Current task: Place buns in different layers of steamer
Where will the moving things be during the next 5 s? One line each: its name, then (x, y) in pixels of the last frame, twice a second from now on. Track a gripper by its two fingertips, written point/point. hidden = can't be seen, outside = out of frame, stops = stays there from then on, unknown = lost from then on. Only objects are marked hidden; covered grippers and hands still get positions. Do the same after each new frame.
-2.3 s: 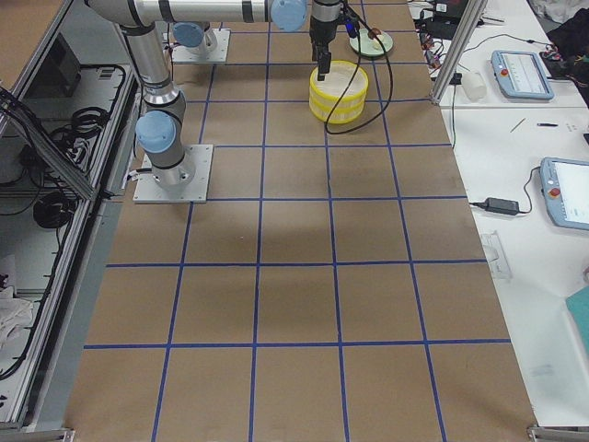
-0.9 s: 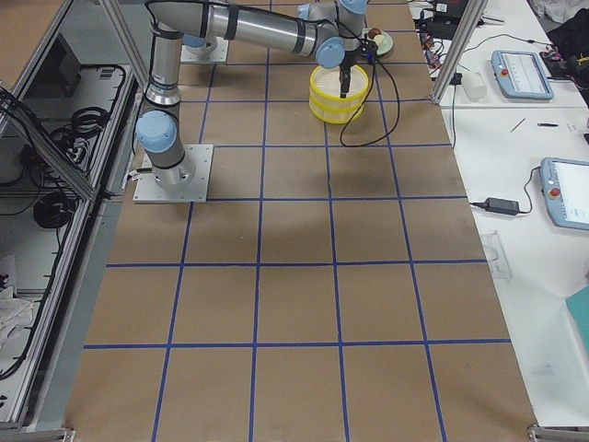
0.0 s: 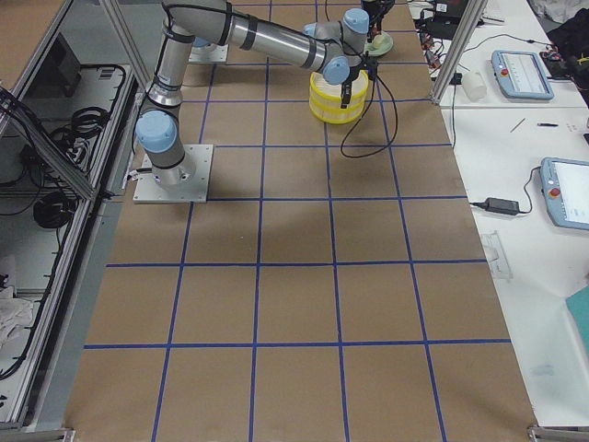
yellow steamer layer: (339, 84) (343, 83) (344, 94) (344, 109) (343, 123) (343, 127) (343, 128) (343, 125) (344, 120) (345, 110) (348, 84)
left gripper: (344, 108)/(344, 101) (345, 103)/(345, 99) (347, 114)/(347, 110) (348, 128)/(349, 124) (350, 143)/(351, 138) (351, 146)/(352, 141) (351, 147)/(352, 142) (351, 145)/(352, 140) (351, 139)/(352, 134) (351, 128)/(352, 123) (349, 104)/(350, 99)
right gripper: (371, 42)/(371, 34) (370, 44)/(370, 36) (370, 41)/(370, 34) (371, 37)/(371, 30) (372, 33)/(372, 26) (362, 49)/(362, 42) (352, 67)/(352, 60) (348, 78)/(348, 71) (350, 73)/(350, 65) (359, 48)/(359, 41) (373, 15)/(373, 7)

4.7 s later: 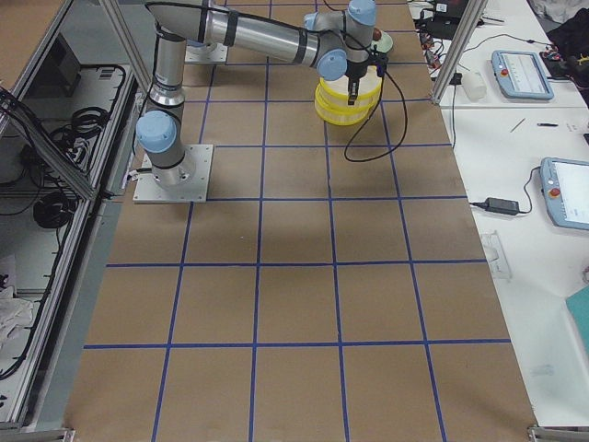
brown bun: (374, 34) (374, 34) (374, 34) (374, 34) (374, 34) (374, 34) (376, 27) (372, 30) (360, 50) (349, 70) (343, 76)
left gripper: (351, 105)/(352, 100) (347, 103)/(348, 99) (345, 104)/(346, 100) (344, 105)/(344, 101) (343, 106)/(344, 101) (342, 107)/(343, 101) (346, 103)/(347, 95) (346, 96)/(346, 88) (335, 89)/(335, 81) (324, 82)/(325, 74) (322, 81)/(323, 74)
right gripper: outside (373, 15)/(373, 8) (377, 23)/(377, 16) (377, 29)/(376, 22) (376, 35)/(375, 27) (375, 38)/(375, 30) (376, 31)/(376, 23) (373, 33)/(372, 26) (362, 53)/(360, 46) (351, 73)/(349, 66) (350, 77)/(344, 70)

